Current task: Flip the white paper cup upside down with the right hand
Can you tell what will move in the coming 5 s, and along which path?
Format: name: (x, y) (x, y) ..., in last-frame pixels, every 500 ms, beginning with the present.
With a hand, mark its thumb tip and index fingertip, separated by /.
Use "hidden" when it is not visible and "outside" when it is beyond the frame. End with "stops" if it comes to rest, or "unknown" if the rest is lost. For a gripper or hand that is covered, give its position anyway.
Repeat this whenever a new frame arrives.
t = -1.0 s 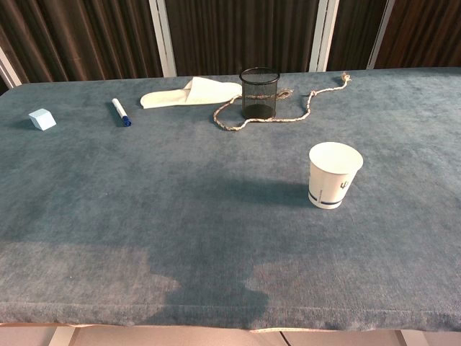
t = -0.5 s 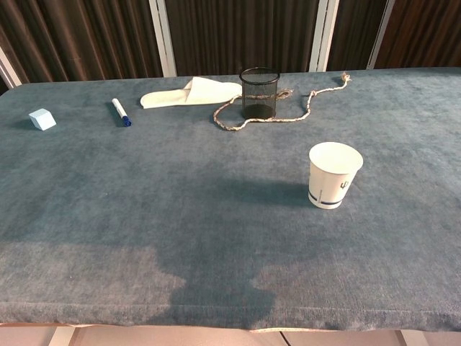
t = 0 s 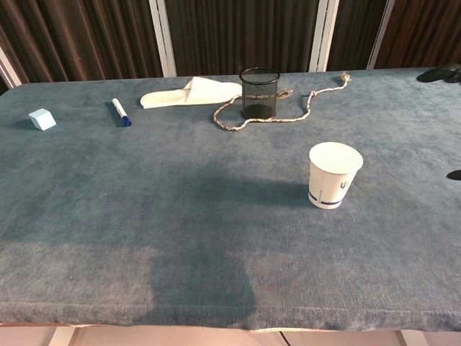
white paper cup: (332, 175) (332, 175) (332, 175) (336, 169) (364, 146) (384, 169) (377, 175) (378, 175) (380, 177) (385, 172) (391, 142)
right robot hand: (447, 176)/(417, 79) (364, 190)/(341, 107) (335, 199)/(311, 131) (330, 187)/(322, 143) (360, 170)/(341, 133) (398, 187)/(358, 159) (390, 202)/(328, 147) (396, 202)/(348, 140) (397, 201)/(368, 160) (396, 187)/(374, 156) (410, 154)/(377, 127)

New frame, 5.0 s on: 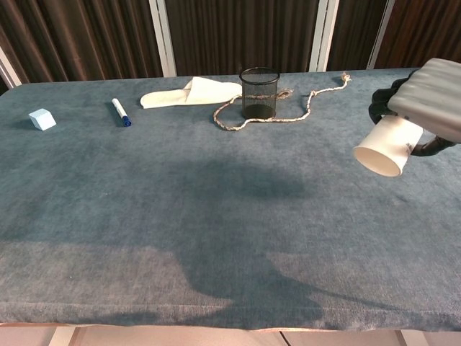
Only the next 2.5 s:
white paper cup: (391, 141) (391, 136) (392, 161) (392, 172) stops
right robot hand: (411, 151)/(377, 125) (406, 139)/(363, 135) (408, 162)/(365, 154) (419, 164)/(353, 134) (447, 122)/(389, 70) (460, 90)/(430, 39)

